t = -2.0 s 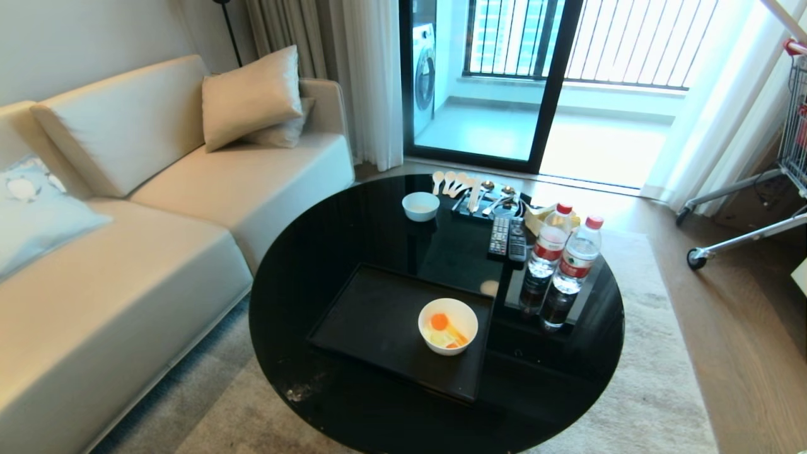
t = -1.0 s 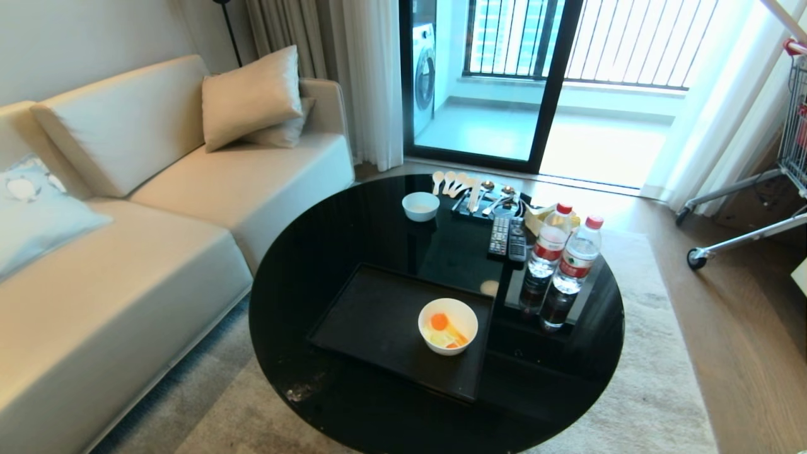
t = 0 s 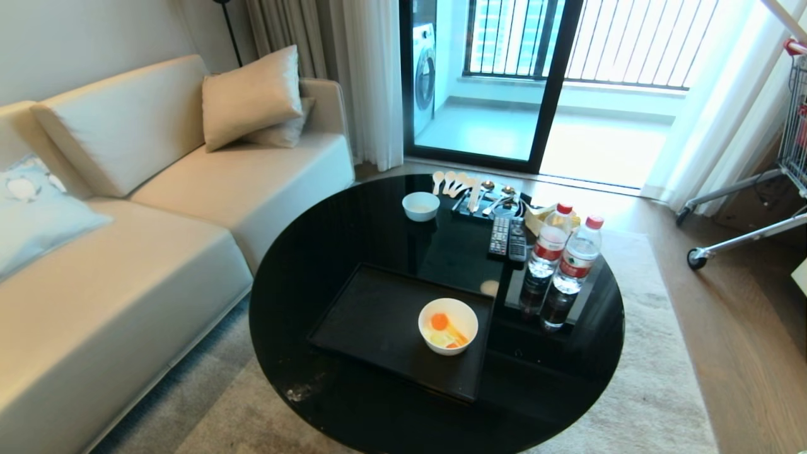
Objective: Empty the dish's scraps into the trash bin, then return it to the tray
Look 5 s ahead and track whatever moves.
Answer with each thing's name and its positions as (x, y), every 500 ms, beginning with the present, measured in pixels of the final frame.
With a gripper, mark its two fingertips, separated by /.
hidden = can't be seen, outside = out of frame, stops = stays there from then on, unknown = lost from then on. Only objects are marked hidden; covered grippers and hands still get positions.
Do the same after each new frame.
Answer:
robot's right gripper: outside (698, 220)/(699, 220) (588, 218)/(589, 218) (526, 244)/(527, 244) (497, 263)/(498, 263) (476, 287)/(478, 288) (472, 304)/(484, 304) (466, 311)/(503, 308) (458, 324)/(502, 316) (451, 328)/(497, 319) (451, 328)/(495, 319)

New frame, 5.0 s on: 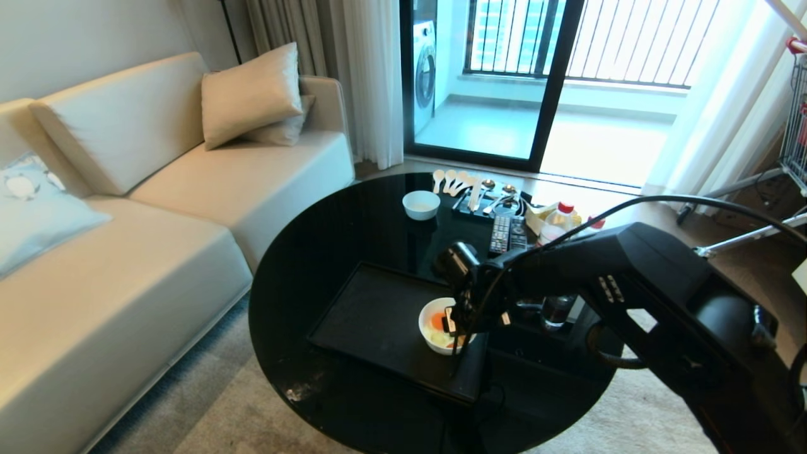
white bowl with food scraps: (448, 327) (442, 327) (444, 323) (448, 318) (456, 311) (479, 302) (510, 294) (578, 322) (666, 380) (707, 423) (714, 431)
robot's right gripper: (451, 328)/(495, 319) (466, 325)/(477, 323) (470, 328)/(471, 328) (472, 319)/(473, 319) (487, 307)/(488, 307) (504, 299)/(505, 299) (543, 297)/(544, 297) (617, 326)/(619, 327) (715, 393)/(718, 395) (757, 449)/(760, 450) outside

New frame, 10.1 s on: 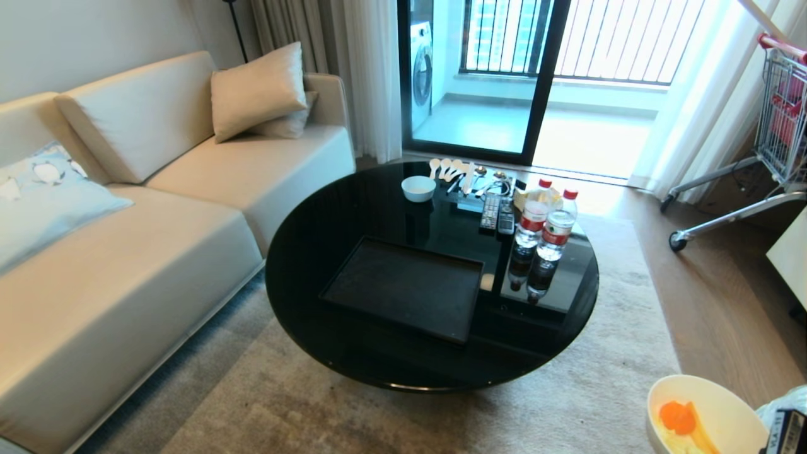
white bowl with food scraps: (711, 431) (708, 425) (701, 419) (701, 422) (703, 423) (705, 424) (711, 428) (717, 432) (720, 434) (722, 437) (724, 440)
robot's right gripper: outside outside (747, 445)/(750, 446) (747, 446)/(750, 448) (750, 448)/(753, 450) (753, 450)/(756, 451) outside outside outside outside outside

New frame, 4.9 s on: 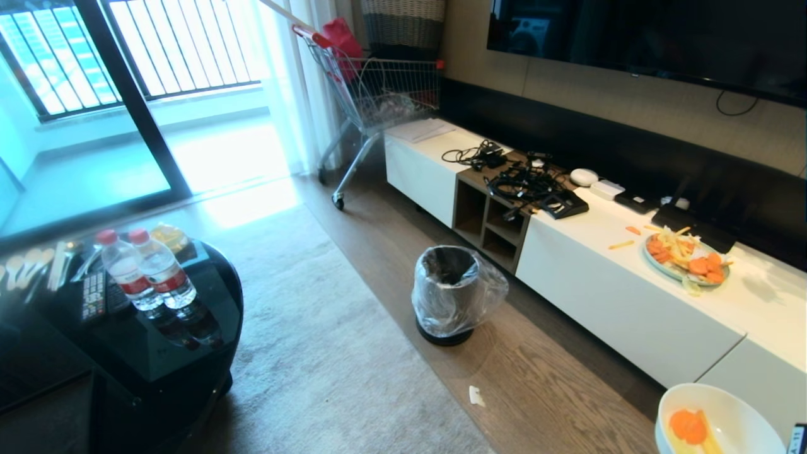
white bowl with food scraps: (724, 440) (724, 441) (724, 441) (724, 441) (723, 440) (719, 432) (716, 429) (715, 428) (711, 415) (696, 377) (689, 360)
robot's right gripper: outside outside outside outside outside outside outside outside (764, 444)/(766, 445) (742, 392)/(745, 394) (731, 361)/(733, 362)

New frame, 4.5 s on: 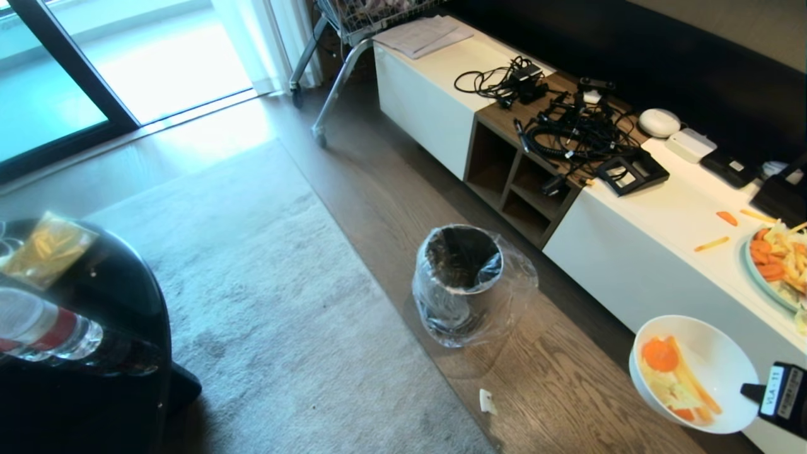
white bowl with food scraps: (695, 375) (688, 359) (682, 344) (673, 320) (664, 294) (629, 239) (593, 183) (566, 144) (551, 137) (537, 138) (525, 148)
robot's right gripper: (741, 389)/(744, 390) (730, 360)/(732, 361) (726, 358)/(728, 359) (713, 327)/(715, 328) (708, 306)/(710, 307) (674, 234)/(676, 235) (620, 162)/(622, 161) (607, 131)/(609, 130) (588, 123)/(590, 122) (577, 115)/(579, 114) (563, 131)/(565, 129)

